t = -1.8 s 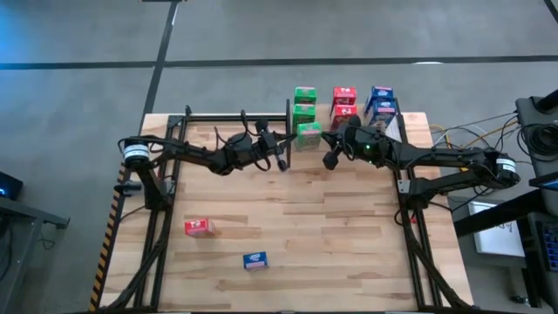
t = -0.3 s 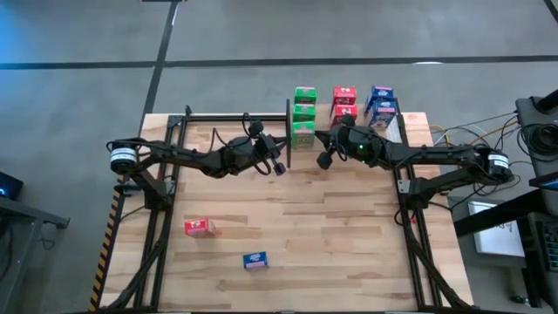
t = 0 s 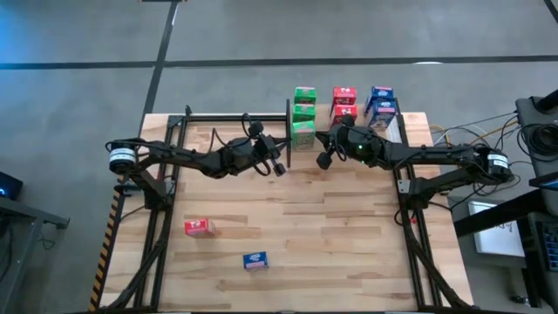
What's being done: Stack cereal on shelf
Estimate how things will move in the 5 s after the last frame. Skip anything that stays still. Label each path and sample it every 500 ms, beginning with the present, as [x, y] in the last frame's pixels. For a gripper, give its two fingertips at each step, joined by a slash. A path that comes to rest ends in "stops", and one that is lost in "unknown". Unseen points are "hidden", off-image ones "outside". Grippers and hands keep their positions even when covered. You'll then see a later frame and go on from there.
robot's left gripper: [291, 139]/[291, 139] [290, 139]/[290, 139] [286, 137]/[286, 137] [279, 121]/[279, 121] [279, 121]/[279, 121] [279, 124]/[279, 124] [270, 152]/[270, 152] [256, 208]/[256, 208] [254, 224]/[254, 224] stops
robot's right gripper: [313, 132]/[313, 132] [312, 135]/[312, 134] [317, 132]/[317, 131] [320, 123]/[320, 123] [322, 100]/[322, 100] [324, 94]/[324, 94] [320, 136]/[320, 136] [306, 205]/[306, 204] [288, 244]/[287, 244] [271, 260]/[271, 259] [262, 272]/[259, 253]

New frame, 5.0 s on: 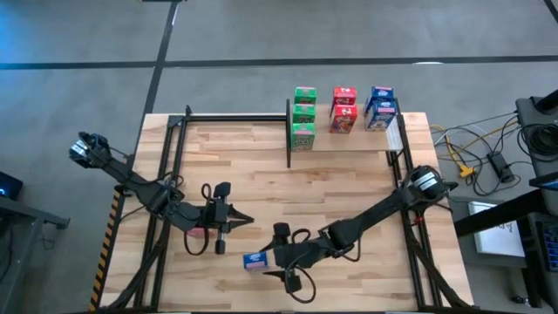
blue cereal box: [255, 261] [255, 261] [255, 261] [260, 257] [291, 230] [342, 168] [372, 145] [371, 141] [363, 143] [356, 145] [352, 147]
robot's right gripper: [262, 272]/[259, 253] [258, 268]/[255, 247] [260, 269]/[257, 253] [259, 265]/[257, 255] [294, 240]/[291, 230] [351, 169]/[353, 159] [374, 149]/[378, 141] [373, 148]/[378, 140] [362, 149]/[366, 141] [353, 154]/[355, 145] [354, 148]/[356, 139]

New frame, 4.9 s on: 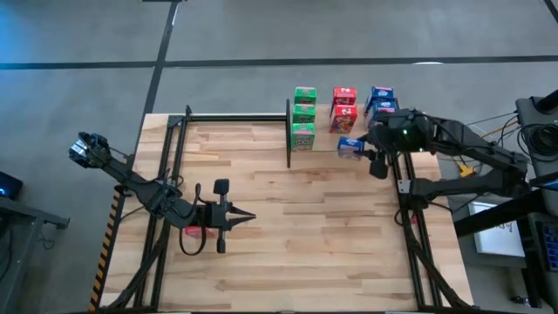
blue cereal box: [350, 148] [357, 144] [363, 140] [362, 138] [364, 135] [364, 133] [364, 132] [366, 132] [371, 133] [376, 133] [378, 133]
robot's right gripper: [354, 151]/[355, 142] [359, 141]/[361, 132] [360, 138]/[364, 127] [361, 136]/[364, 126] [363, 132]/[365, 124] [362, 132]/[366, 120] [364, 118]/[369, 107] [357, 117]/[357, 117] [365, 124]/[365, 124] [370, 122]/[370, 122] [383, 131]/[383, 131]

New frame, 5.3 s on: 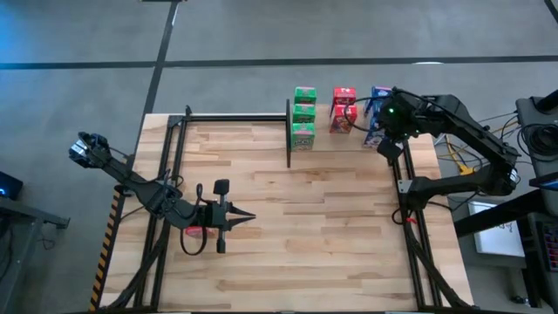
robot's right gripper: [385, 131]/[385, 131] [365, 128]/[365, 128] [365, 128]/[365, 128] [367, 128]/[367, 128] [373, 142]/[373, 142] [384, 133]/[384, 133] [381, 140]/[381, 140] [381, 156]/[381, 156] [370, 154]/[370, 154] [373, 149]/[373, 149] [368, 149]/[368, 148]

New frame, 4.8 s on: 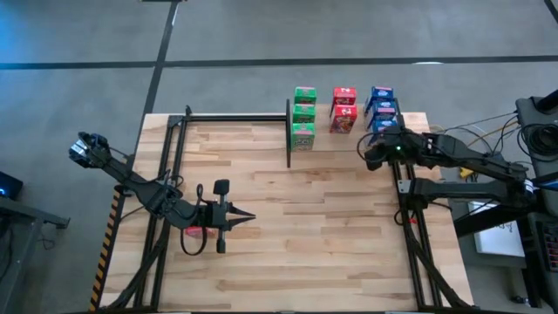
robot's right gripper: [372, 147]/[372, 147] [361, 146]/[361, 146] [363, 130]/[363, 130] [361, 135]/[361, 135] [366, 132]/[366, 132] [367, 132]/[367, 132] stops

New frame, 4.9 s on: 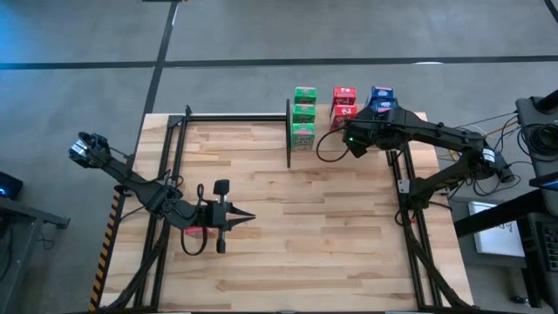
red cereal box: [200, 229] [200, 229] [200, 229] [200, 229] hidden hidden hidden [200, 229] [204, 231] [229, 227] [263, 216]
robot's left gripper: [255, 217]/[255, 217] [255, 217]/[255, 217] [255, 217]/[255, 217] [261, 219]/[261, 219] [228, 230]/[228, 230] [200, 225]/[202, 234] [196, 218]/[198, 234] [197, 220]/[200, 235] [200, 224]/[201, 234] [220, 226]/[222, 234] [248, 214]/[249, 224]
robot's right gripper: [371, 130]/[371, 130] [359, 131]/[359, 131] [344, 160]/[344, 160] [342, 187]/[342, 187] [349, 194]/[349, 194] [349, 195]/[349, 195] [349, 195]/[349, 195] [349, 195]/[349, 195] [349, 195]/[349, 195] [349, 195]/[349, 195] [352, 200]/[352, 200]

